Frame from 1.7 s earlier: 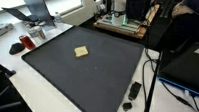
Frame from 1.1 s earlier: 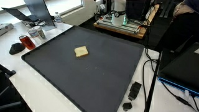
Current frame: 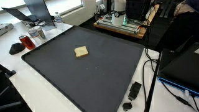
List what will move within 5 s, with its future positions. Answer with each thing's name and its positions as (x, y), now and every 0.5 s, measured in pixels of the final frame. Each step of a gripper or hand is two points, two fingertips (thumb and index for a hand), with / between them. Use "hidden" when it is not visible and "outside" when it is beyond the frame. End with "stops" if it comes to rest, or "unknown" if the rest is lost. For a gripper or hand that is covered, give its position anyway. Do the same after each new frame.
gripper: outside outside outside outside outside outside outside outside outside outside (86, 17)/(89, 18)

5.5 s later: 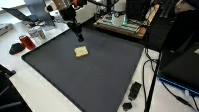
gripper: (79, 37)/(80, 38) (75, 44)/(76, 45) (75, 44)/(76, 45) (77, 40)/(78, 42) (82, 38)/(83, 40) (85, 42)/(86, 45) (84, 47)/(85, 50) (75, 42)/(77, 45) (71, 38)/(73, 39) (70, 37)/(71, 38) (70, 41)/(71, 41)

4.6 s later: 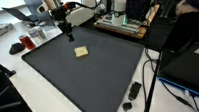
gripper: (70, 38)/(71, 38) (71, 42)/(72, 42) (71, 43)/(73, 43) (74, 42)/(75, 42) (78, 37)/(79, 37) (80, 31)/(81, 31) (84, 31)/(85, 32) (84, 32)/(86, 33) (82, 31)/(85, 32) (78, 28)/(81, 29) (82, 26)/(85, 27)

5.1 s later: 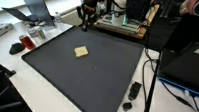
white VR controller: (197, 9) (189, 14) (185, 17) (187, 18) (186, 19) (183, 21) (182, 25) (182, 28) (181, 29) (177, 30) hidden
hand with checkered wristband on the left: (197, 7)/(191, 14) (189, 12)/(179, 19) (185, 16)/(175, 22) (186, 15)/(176, 22) (185, 16)/(175, 23) (183, 19)/(174, 25) (182, 20)/(173, 26) (182, 23)/(173, 29) (181, 25)/(172, 30) (176, 27)/(169, 30) outside
gripper: (83, 27)/(86, 28) (83, 36)/(86, 37) (81, 44)/(83, 45) (80, 49)/(83, 49) (81, 49)/(84, 50) (82, 49)/(84, 50) (81, 51)/(84, 51) stops

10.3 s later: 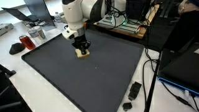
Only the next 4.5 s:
gripper: (82, 52)/(85, 52) (82, 47)/(84, 47) (82, 44)/(84, 44) (82, 43)/(85, 43) (86, 43)/(88, 43) (90, 43)/(93, 44) (90, 43)/(92, 44) (90, 40)/(92, 42) (89, 43)/(90, 46) (89, 46)/(90, 49)

